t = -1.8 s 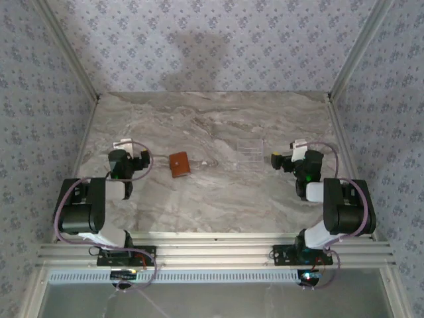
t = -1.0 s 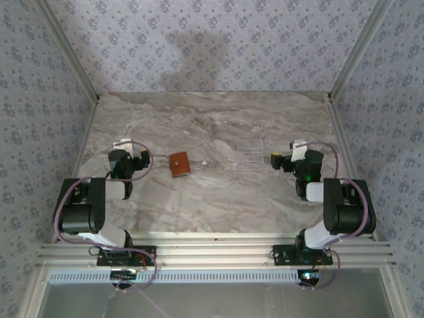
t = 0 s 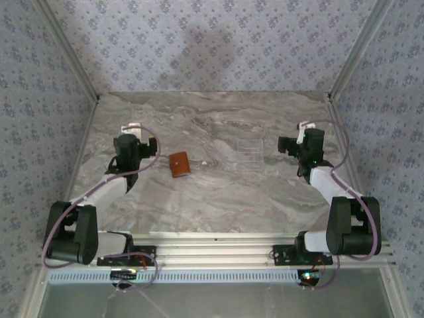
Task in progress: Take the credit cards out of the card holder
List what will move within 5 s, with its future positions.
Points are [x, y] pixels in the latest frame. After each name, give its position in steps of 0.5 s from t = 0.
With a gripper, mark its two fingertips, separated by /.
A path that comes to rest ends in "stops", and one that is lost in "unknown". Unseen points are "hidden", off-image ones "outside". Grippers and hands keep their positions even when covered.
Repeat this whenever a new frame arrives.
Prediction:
brown leather card holder: [180, 164] [180, 164] [180, 164] [180, 164] [180, 164] [180, 164] [180, 164] [180, 164] [180, 164] [184, 163] [190, 162]
clear acrylic card stand: [250, 154] [250, 154] [250, 154] [250, 154] [247, 154] [235, 150] [228, 148] stops
robot's left gripper: [126, 139]/[150, 138] [145, 146]/[170, 146] [153, 158]/[176, 153] [155, 160]/[177, 154] [154, 162]/[177, 157] [157, 162]/[179, 157] [162, 162]/[185, 158] [163, 164]/[185, 160] [166, 166]/[188, 162] [170, 167]/[187, 163] [178, 166]/[191, 164]
robot's right gripper: [284, 139]/[307, 141] [272, 149]/[287, 152] [264, 160]/[272, 161] [261, 159]/[267, 160] [259, 159]/[261, 159] [247, 154]/[248, 154] [238, 151]/[240, 151] [234, 152]/[244, 153] [235, 144]/[248, 146] [236, 146]/[248, 148] [230, 152]/[242, 154]

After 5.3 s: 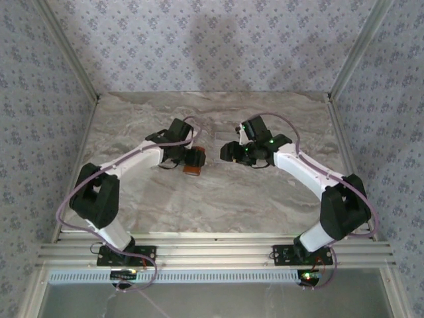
brown leather card holder: [194, 161] [203, 166] [212, 172] [216, 172] [218, 171] [222, 171] [224, 168] [224, 168] [222, 170] [224, 174] [227, 183]
robot's left gripper: [189, 160]/[202, 161] [206, 166]/[215, 172] [210, 166]/[218, 173] [213, 167]/[221, 174] [210, 162]/[221, 173] [206, 153]/[218, 164] [213, 160]/[223, 172] [211, 159]/[222, 170] [198, 151]/[209, 158] [195, 149]/[206, 157] [212, 165]/[220, 175]
robot's right gripper: [222, 157]/[233, 159] [217, 157]/[230, 161] [215, 163]/[227, 169] [216, 162]/[222, 166] [217, 161]/[220, 162] [224, 162]/[227, 162] [224, 161]/[226, 161] [224, 161]/[226, 161] [223, 162]/[226, 162] [225, 167]/[227, 166] [226, 177]/[227, 174]

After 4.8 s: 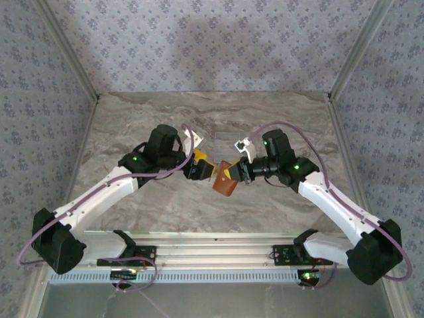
brown leather card holder: [226, 178] [229, 190] [231, 198] [231, 200] [227, 198] [221, 200] [219, 198] [218, 195] [218, 192] [219, 190] [220, 188]
robot's left gripper: [206, 158]/[215, 167] [219, 174]/[222, 183] [218, 181]/[219, 190] [221, 190]/[221, 193] [217, 192]/[217, 192] [210, 202]/[210, 202] [206, 201]/[206, 201] [206, 201]/[206, 201] [205, 199]/[206, 199] [200, 198]/[201, 198] [190, 186]/[198, 187]
robot's right gripper: [225, 172]/[227, 170] [231, 186]/[231, 183] [234, 195]/[233, 191] [234, 197]/[233, 192] [227, 191]/[227, 188] [219, 193]/[222, 192] [224, 186]/[236, 185] [211, 189]/[228, 188] [213, 193]/[230, 191] [225, 187]/[232, 187] [233, 187]/[233, 187]

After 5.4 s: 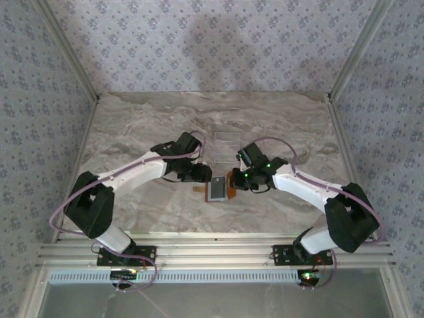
robot's left gripper: [197, 179]/[208, 179] [198, 186]/[219, 186] [199, 188]/[220, 188] [199, 188]/[217, 189] [197, 187]/[216, 188] [199, 181]/[214, 181] [201, 188]/[210, 188] [202, 188]/[210, 188] [201, 183]/[209, 183] [205, 187]/[210, 186] [206, 187]/[210, 187]
robot's right gripper: [231, 185]/[232, 185] [228, 184]/[228, 184] [228, 186]/[229, 186] [232, 187]/[232, 187] [233, 191]/[240, 192] [236, 190]/[242, 191] [238, 190]/[241, 190] [240, 190]/[249, 190] [238, 178]/[244, 178] [225, 183]/[228, 184] [224, 185]/[227, 186]

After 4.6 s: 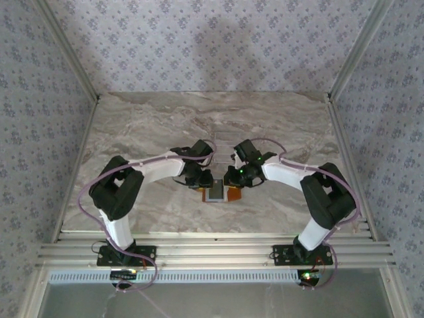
robot's right gripper: [225, 184]/[227, 185] [223, 186]/[227, 187] [223, 186]/[226, 187] [222, 187]/[224, 187] [222, 187]/[224, 187] [222, 190]/[225, 191] [220, 191]/[226, 192] [223, 190]/[225, 191] [227, 190]/[228, 190] [228, 190]/[232, 190] [228, 189]/[233, 191]

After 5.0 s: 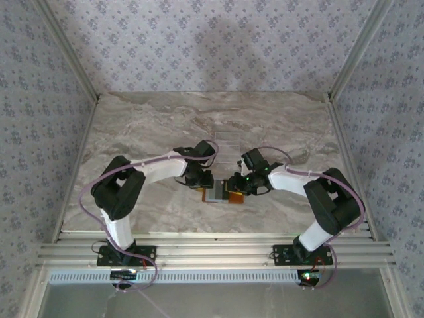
black credit card: [222, 189] [222, 189] [222, 189] [223, 189] [232, 184] [233, 168] [235, 151] [230, 145] [227, 148] [227, 152] [227, 154]
robot's left gripper: [203, 187]/[209, 187] [203, 188]/[209, 188] [203, 188]/[209, 188] [203, 188]/[209, 188] [203, 188]/[209, 188] [200, 188]/[207, 188] [195, 181]/[202, 181] [179, 184]/[185, 182] [174, 184]/[180, 182] stops
robot's right gripper: [228, 189]/[233, 191] [226, 188]/[230, 190] [225, 188]/[228, 190] [226, 189]/[227, 189] [237, 185]/[237, 186] [240, 174]/[240, 174] [238, 148]/[238, 148] [232, 142]/[232, 142] [227, 146]/[227, 145] [228, 152]/[228, 152] [227, 153]/[228, 150]

